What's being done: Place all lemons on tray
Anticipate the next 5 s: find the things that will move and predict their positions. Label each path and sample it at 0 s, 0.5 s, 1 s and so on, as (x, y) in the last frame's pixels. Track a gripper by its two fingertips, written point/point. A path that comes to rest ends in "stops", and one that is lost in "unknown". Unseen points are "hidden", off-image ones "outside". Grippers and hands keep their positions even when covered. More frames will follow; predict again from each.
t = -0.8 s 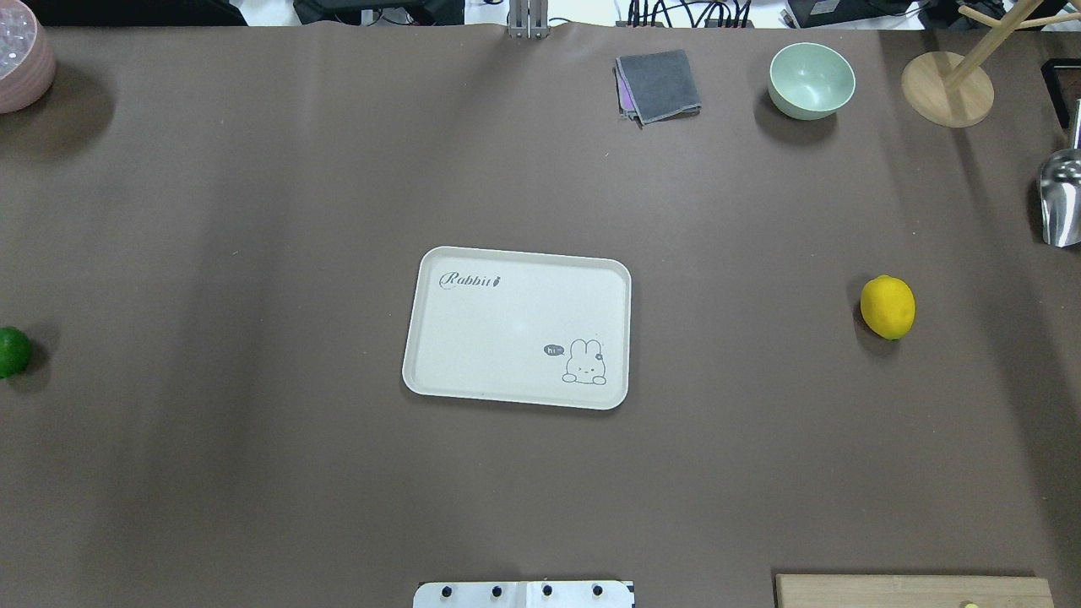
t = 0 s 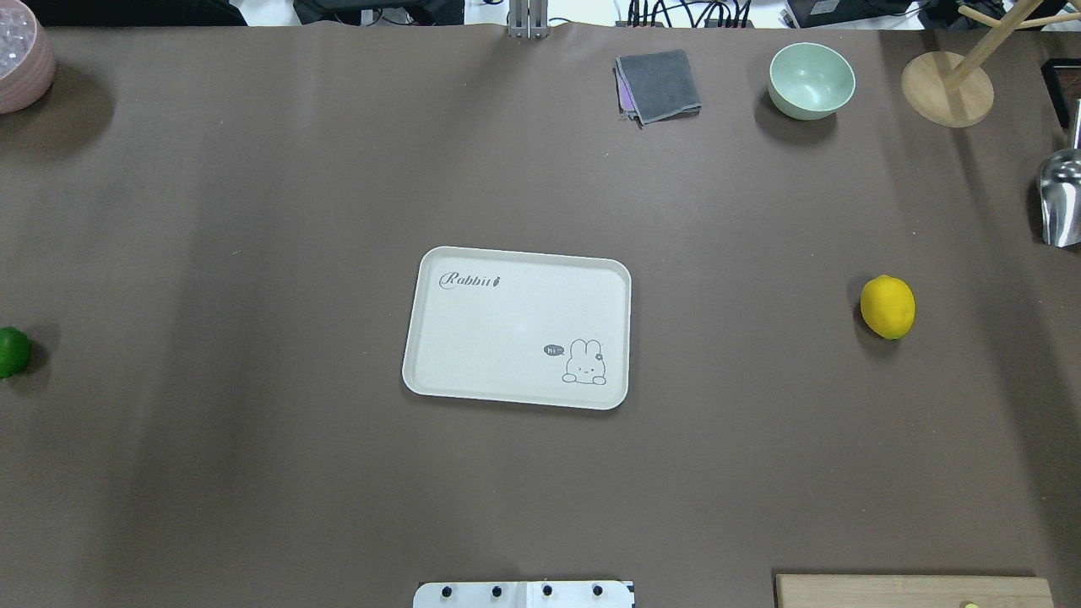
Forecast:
yellow lemon: (887, 307) (887, 307) (887, 307) (887, 307) (887, 307) (887, 307) (887, 306) (899, 295) (860, 254) (730, 229) (602, 252)
green lemon: (8, 351) (8, 351) (8, 351) (8, 351) (8, 351) (9, 352) (14, 354) (25, 350) (84, 304) (168, 244) (221, 217)
robot's left gripper: outside outside outside outside/(20, 322) outside/(38, 335) (1, 354)/(46, 344) (21, 354)/(53, 347) (26, 355)/(58, 346) (81, 309)/(116, 299) (166, 244)/(205, 234) (216, 221)/(258, 211)
robot's right gripper: outside outside outside (983, 248)/(1046, 252) (893, 272)/(953, 275) (860, 290)/(918, 293) (849, 315)/(907, 315) (873, 299)/(914, 304) (848, 251)/(890, 260) (695, 227)/(739, 233) (570, 258)/(614, 260)

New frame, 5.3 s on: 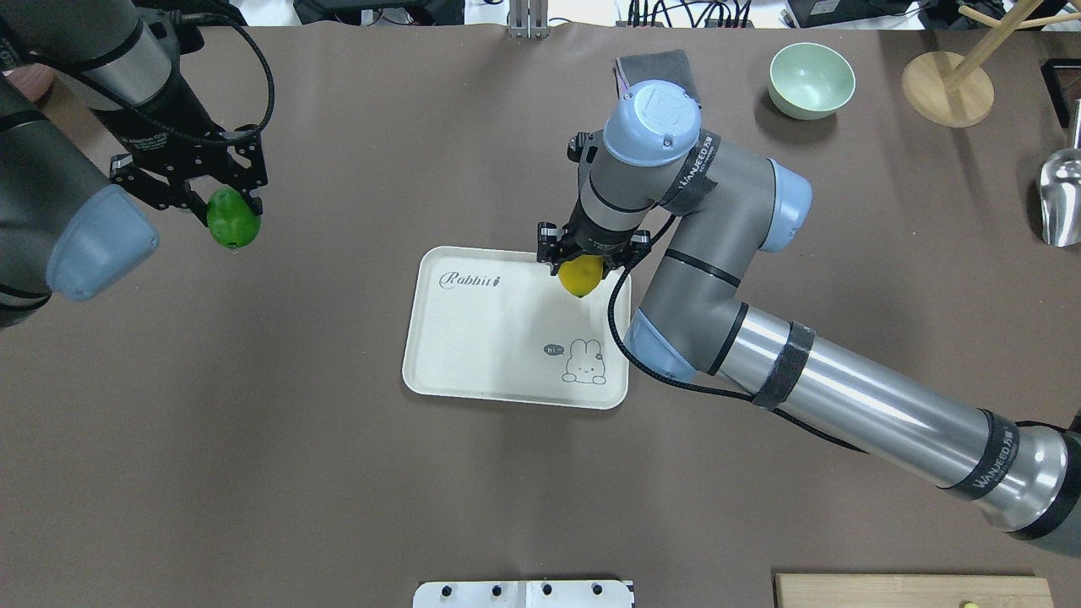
yellow lemon: (581, 269) (586, 310) stops
green lemon: (233, 216) (267, 260) (354, 282) (427, 280) (444, 290) (457, 300) stops
robot's left gripper: (223, 225)/(264, 214) (252, 264)/(293, 254) (343, 285)/(379, 273) (413, 285)/(446, 271) (447, 303)/(478, 289) (424, 300)/(481, 274) (273, 243)/(340, 223) (49, 239)/(121, 230) outside outside outside
robot's right gripper: (557, 275)/(600, 277) (563, 318)/(606, 320) (551, 315)/(611, 321) (640, 233)/(700, 248) (882, 146)/(946, 160) (1048, 160)/outside outside outside outside stops

